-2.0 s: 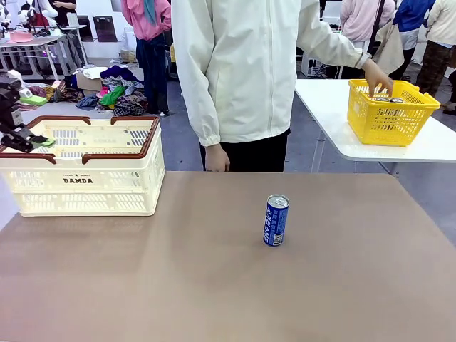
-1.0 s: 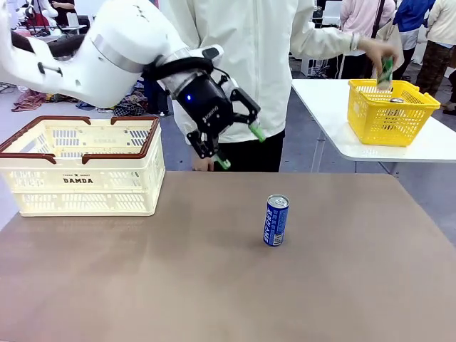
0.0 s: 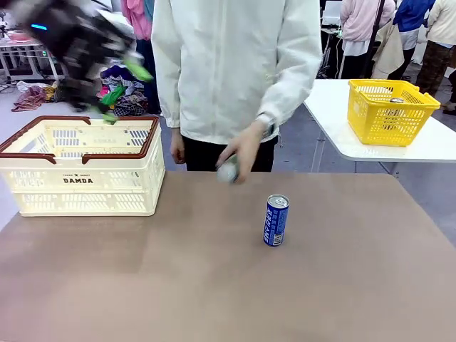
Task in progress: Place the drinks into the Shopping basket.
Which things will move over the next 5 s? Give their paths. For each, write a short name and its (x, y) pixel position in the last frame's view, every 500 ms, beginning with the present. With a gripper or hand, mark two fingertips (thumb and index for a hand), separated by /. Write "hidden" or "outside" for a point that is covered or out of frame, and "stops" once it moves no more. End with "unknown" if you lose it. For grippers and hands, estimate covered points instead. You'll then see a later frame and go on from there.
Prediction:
green soda can: (232, 167) (205, 204) (179, 241) (175, 249) stops
hand on the left: (182, 160)/(179, 164) (180, 156)/(177, 160) (177, 153)/(175, 157) (190, 164)/(187, 167) (203, 165)/(199, 169) (204, 166)/(201, 170) (199, 163)/(196, 166) (190, 163)/(187, 167) stops
hand on the right: (218, 165)/(237, 182) (207, 172)/(225, 188) (196, 180)/(213, 193) (278, 168)/(285, 171) (293, 170)/(299, 171) (298, 170)/(303, 172) (294, 165)/(299, 168) outside outside outside outside
robot's left gripper: (137, 81)/(110, 121) outside outside (80, 141)/(56, 182) (234, 129)/(199, 158) (281, 188)/(243, 194) (293, 189)/(255, 192) (310, 192)/(273, 197) (298, 206)/(263, 208) (297, 202)/(262, 205) (294, 204)/(258, 207)

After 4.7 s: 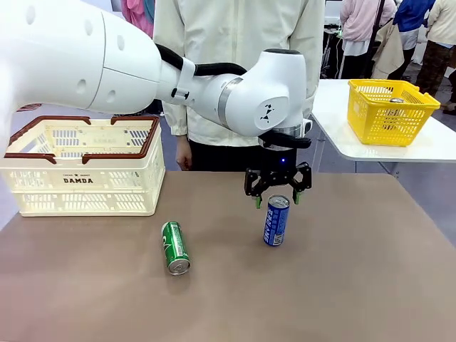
blue Pocari Sweat can: (276, 221) (276, 221) (276, 221) (276, 221) (276, 221) (272, 211) (242, 173) (219, 152) (206, 142) (152, 115) (67, 95)
hand on the right: outside (288, 169)/(292, 171) outside outside outside (280, 169)/(285, 172) (278, 169)/(283, 172) stops
robot's left gripper: (296, 204)/(260, 207) (292, 208)/(257, 211) (292, 220)/(258, 222) (295, 217)/(261, 220) (290, 221)/(267, 223) (289, 218)/(267, 220) (261, 169)/(236, 170) (227, 153)/(202, 149) (229, 154)/(204, 150) (151, 86)/(129, 90) (78, 99)/(57, 103)

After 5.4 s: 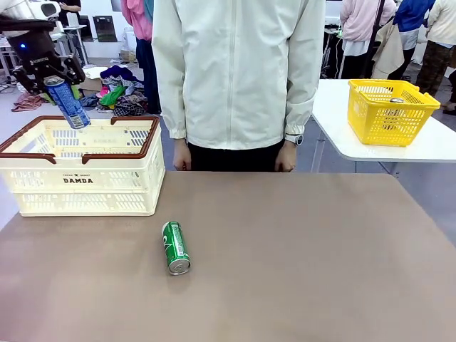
blue Pocari Sweat can: (68, 103) (81, 122) (89, 151) (94, 164) (98, 192) (95, 196) stops
hand on the left: (190, 168)/(185, 171) (190, 168)/(185, 171) (191, 169)/(186, 172) (191, 169)/(186, 172) (191, 169)/(186, 172) (192, 169)/(187, 172) (192, 168)/(188, 171) (194, 167)/(189, 171) (197, 167)/(192, 171) stops
robot's left gripper: (79, 100)/(58, 105) (92, 122)/(73, 125) (101, 155)/(83, 158) (103, 163)/(85, 164) (105, 161)/(82, 163) (108, 156)/(78, 158) (104, 111)/(76, 118) (71, 61)/(62, 95) (14, 122)/(18, 157) (22, 114)/(24, 149) (21, 114)/(23, 150)

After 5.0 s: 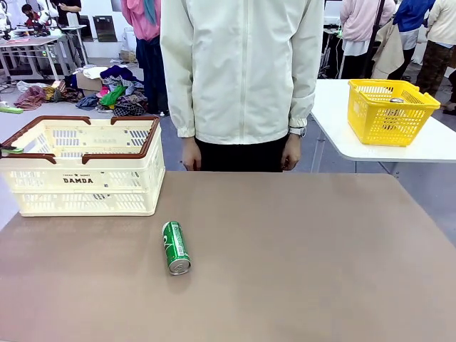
blue Pocari Sweat can: (393, 115) (393, 115) (393, 115) (393, 115) (397, 104) (392, 86) (296, 188) (283, 210) (269, 233) (259, 251) (259, 251)
hand on the left: (199, 169)/(195, 172) (210, 170)/(205, 174) (232, 170)/(227, 175) (229, 170)/(224, 175) (218, 169)/(212, 172) (205, 167)/(200, 171) (189, 163)/(186, 167) (188, 161)/(185, 166) (187, 160)/(184, 164) (190, 160)/(187, 164) (203, 165)/(200, 169)
hand on the right: (282, 167)/(286, 170) (287, 162)/(291, 165) (307, 124)/(316, 127) (390, 100)/(409, 96) (388, 97)/(404, 93) (372, 89)/(395, 76) (287, 173)/(309, 182) (278, 170)/(295, 177) (269, 167)/(281, 171) (269, 166)/(275, 168) (293, 170)/(298, 172)
robot's left gripper: (21, 114)/(23, 150) (21, 114)/(23, 150) (21, 114)/(23, 150) (92, 108)/(68, 136) (153, 167)/(116, 182) (137, 190)/(97, 212) (144, 192)/(104, 212) (170, 232)/(128, 241) (43, 206)/outside (25, 193)/outside (160, 233)/(118, 241)

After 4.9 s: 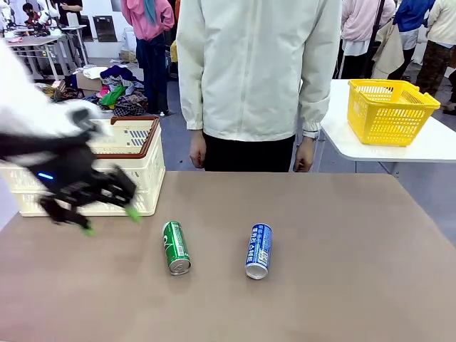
green soda can: (176, 249) (176, 249) (176, 249) (176, 249) (176, 249) (176, 249) (178, 248) (178, 224) (162, 185) (162, 192) (138, 162)
hand on the left: (203, 164)/(199, 168) (204, 167)/(200, 171) (208, 164)/(204, 168) (196, 161)/(192, 166) (192, 161)/(188, 165) (194, 165)/(190, 169) (194, 167)/(190, 170) (195, 167)/(191, 171) outside outside outside
hand on the right: (294, 170)/(299, 171) (287, 171)/(294, 174) (291, 168)/(296, 171) (279, 162)/(284, 165) (277, 166)/(281, 168) (276, 168)/(281, 171) (279, 170)/(284, 172) stops
robot's left gripper: (136, 221)/(95, 232) (192, 243)/(155, 247) (186, 239)/(151, 242) (190, 243)/(155, 248) (193, 242)/(159, 254) (193, 247)/(160, 258) (191, 250)/(170, 257) (190, 232)/(172, 237) (184, 184)/(161, 189) (183, 192)/(160, 197) (130, 119)/(112, 126)

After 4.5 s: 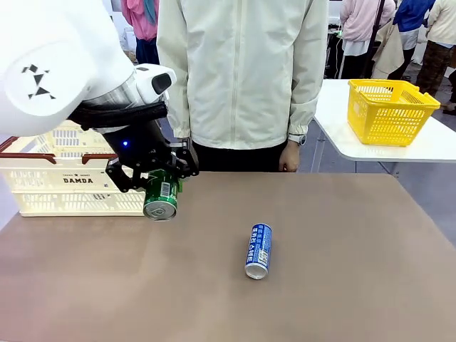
green soda can: (162, 192) (138, 162) (114, 131) (102, 118) (108, 129) (112, 145) (114, 157) (115, 159) (117, 161) (117, 165) (116, 176)
robot's left gripper: (183, 192)/(160, 197) (130, 119)/(112, 126) (113, 114)/(98, 120) (113, 113)/(99, 119) (124, 134)/(109, 139) (127, 151)/(113, 155) (128, 162)/(113, 166) (129, 164)/(114, 167) (130, 168)/(115, 169) (131, 168)/(116, 169) (134, 168)/(108, 170)

